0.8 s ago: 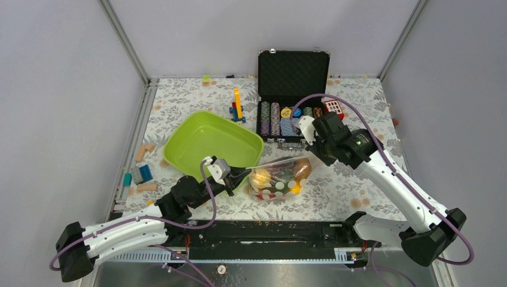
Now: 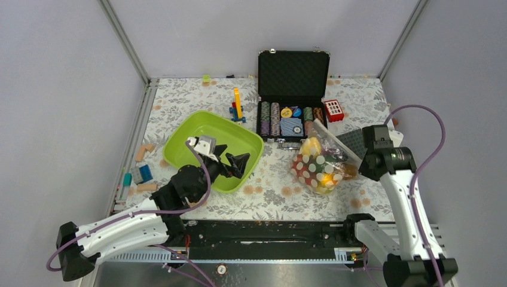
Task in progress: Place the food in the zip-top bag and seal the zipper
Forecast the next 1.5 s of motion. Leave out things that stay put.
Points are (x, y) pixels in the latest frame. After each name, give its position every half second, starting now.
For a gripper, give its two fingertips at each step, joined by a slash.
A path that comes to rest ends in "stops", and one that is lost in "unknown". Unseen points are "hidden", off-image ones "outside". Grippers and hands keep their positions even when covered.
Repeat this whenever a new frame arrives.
polka-dot zip-top bag with food: (323, 163) (345, 161) (352, 162) (352, 162)
robot's left gripper: (227, 145)/(248, 153) (198, 146)/(220, 139) (181, 148)/(202, 136) (165, 148)/(186, 133)
robot's right gripper: (370, 175)/(370, 175) (388, 191)/(390, 192) (396, 169)/(414, 191) (382, 141)/(401, 160)

